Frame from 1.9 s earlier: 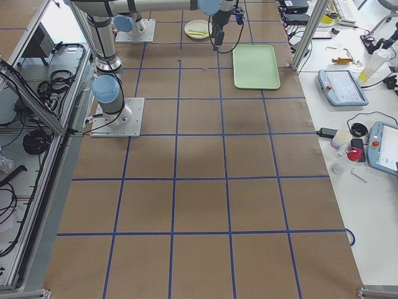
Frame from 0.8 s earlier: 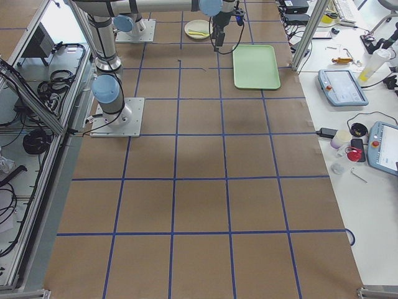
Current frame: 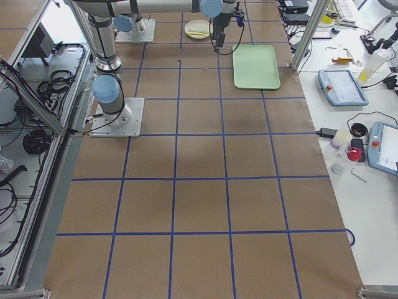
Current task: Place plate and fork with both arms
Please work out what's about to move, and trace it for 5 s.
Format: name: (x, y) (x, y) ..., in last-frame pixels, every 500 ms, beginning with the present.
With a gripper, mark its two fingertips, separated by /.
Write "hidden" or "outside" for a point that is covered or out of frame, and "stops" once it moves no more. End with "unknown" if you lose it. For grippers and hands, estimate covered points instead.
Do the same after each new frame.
robot's left gripper: outside/(221, 5) outside/(221, 5) outside/(221, 7) (220, 1)/(221, 9) (223, 1)/(224, 8) outside/(220, 7) outside outside/(209, 2) (199, 6)/(201, 12) (195, 12)/(196, 19) (195, 16)/(196, 21)
robot's right gripper: (214, 40)/(216, 52) (214, 40)/(216, 52) (213, 39)/(215, 51) (212, 40)/(214, 51) (211, 41)/(213, 52) (211, 43)/(214, 54) (212, 45)/(214, 56) (212, 47)/(214, 58) (211, 49)/(213, 60) stops

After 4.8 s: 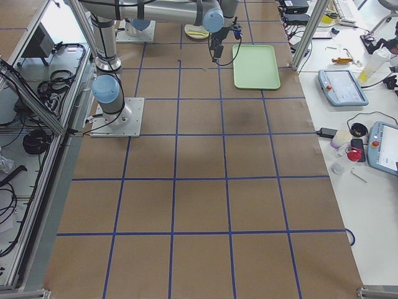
cream round plate: (198, 29) (197, 29) (198, 28) (209, 25) (220, 22) (231, 20) (249, 32) (252, 43) (254, 54) (255, 60) (253, 62)
yellow plastic fork: (198, 33) (198, 33) (197, 32) hidden hidden hidden (249, 38) (251, 49) (254, 60) (254, 66) (253, 68)
robot's left gripper: (195, 15)/(196, 21) (195, 20)/(195, 22) (197, 19)/(197, 19) (203, 13)/(203, 13) (207, 10)/(207, 10) (223, 11)/(223, 12) (241, 26)/(241, 26) (249, 42)/(250, 43) (248, 50)/(248, 50) (245, 54)/(245, 54) (244, 44)/(249, 46)

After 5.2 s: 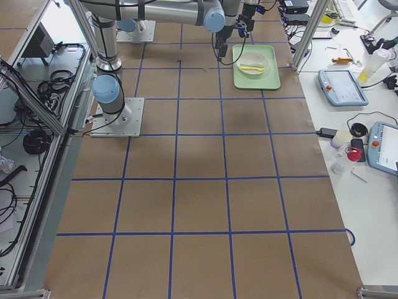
robot's left gripper: (242, 34)/(247, 38) (227, 7)/(230, 14) (221, 3)/(222, 11) (218, 3)/(219, 11) (218, 5)/(219, 13) (218, 7)/(219, 15) stops
robot's right gripper: (216, 49)/(219, 61) (233, 51)/(234, 62) (245, 52)/(245, 61) (253, 57)/(254, 64) (254, 59)/(254, 65) (252, 62)/(252, 68) (251, 64)/(251, 69) (251, 65)/(251, 70) stops

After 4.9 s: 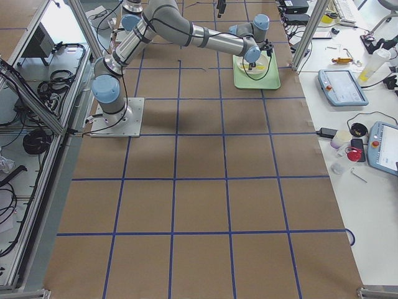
yellow plastic fork: (252, 69) (255, 61) (257, 67) (259, 75) (258, 78) stops
robot's left gripper: (219, 8)/(220, 16) (218, 8)/(219, 16) (218, 7)/(219, 16) (217, 9)/(218, 17) (217, 11)/(218, 19) (217, 11)/(218, 19) (218, 12)/(219, 20) (219, 9)/(220, 17) outside/(220, 8) outside outside
robot's right gripper: (250, 68)/(250, 69) (252, 62)/(252, 63) (259, 68)/(259, 69) (256, 75)/(256, 76) (255, 80)/(255, 81) (255, 79)/(255, 81) (254, 74)/(254, 83) (251, 69)/(252, 83) (240, 60)/(241, 72) (225, 48)/(226, 60) (217, 45)/(218, 57)

